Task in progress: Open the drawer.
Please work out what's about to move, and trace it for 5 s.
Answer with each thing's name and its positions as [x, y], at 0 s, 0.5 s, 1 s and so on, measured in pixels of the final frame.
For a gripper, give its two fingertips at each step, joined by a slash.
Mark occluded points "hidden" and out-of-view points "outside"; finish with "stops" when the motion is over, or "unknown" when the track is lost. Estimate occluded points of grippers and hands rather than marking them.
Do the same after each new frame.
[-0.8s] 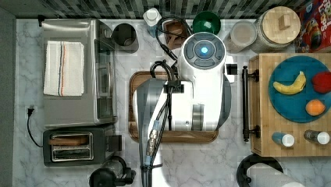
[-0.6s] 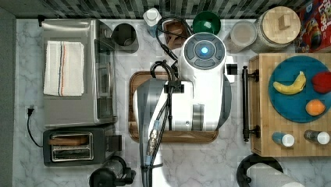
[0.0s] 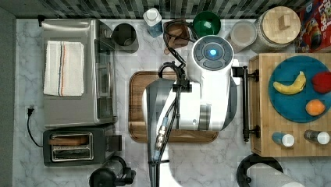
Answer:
wooden drawer with black handle: [292, 105] [292, 105] [292, 105] [292, 105] [292, 105] [292, 105] [292, 105] [292, 105] [292, 105] [288, 105] [281, 105]
gripper: [207, 95]/[188, 77] [213, 94]/[190, 85] [229, 110]/[205, 105] [249, 109]/[225, 106] [263, 106]/[239, 104] [259, 99]/[236, 98] [259, 94]/[236, 94] [257, 96]/[235, 95] [251, 101]/[229, 102] [250, 102]/[229, 101] [249, 99]/[228, 97]

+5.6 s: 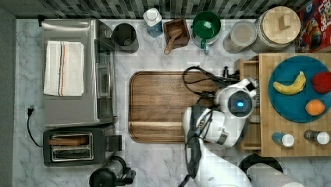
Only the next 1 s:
wooden drawer with black handle: [273, 105] [253, 105] [239, 105]
bag of chips: [268, 92] [248, 92] [235, 92]
cream wrapped bar: [265, 119] [245, 119] [232, 119]
gripper: [230, 98]/[210, 94] [206, 97]/[186, 95] [196, 98]/[176, 96]

